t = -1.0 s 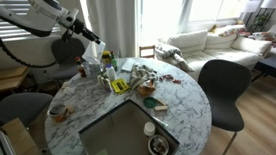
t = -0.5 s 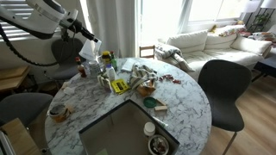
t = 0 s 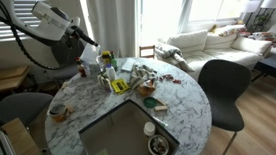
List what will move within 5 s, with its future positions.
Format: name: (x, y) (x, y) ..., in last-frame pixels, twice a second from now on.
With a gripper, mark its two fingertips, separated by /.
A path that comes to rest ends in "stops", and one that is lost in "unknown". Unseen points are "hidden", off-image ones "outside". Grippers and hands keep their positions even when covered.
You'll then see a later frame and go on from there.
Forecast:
translucent plastic container: (90, 54) (92, 52) (93, 54) (94, 56) (94, 58) (95, 59) (96, 60) (96, 61) (96, 62) (95, 64) (95, 65)
gripper: (98, 45)/(93, 42) (98, 40)/(92, 37) (99, 44)/(94, 41) (99, 47)/(94, 44) (99, 48)/(94, 45) (99, 50)/(95, 47) (99, 51)/(95, 48) (99, 50)/(94, 46) (96, 54)/(91, 48) (95, 54)/(91, 48) (90, 51)/(85, 46)

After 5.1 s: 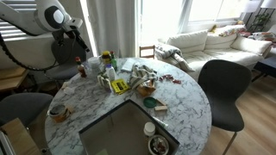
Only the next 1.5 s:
gripper: (89, 51)/(84, 45) (88, 50)/(83, 44) (84, 43)/(80, 37) (82, 39)/(77, 34)

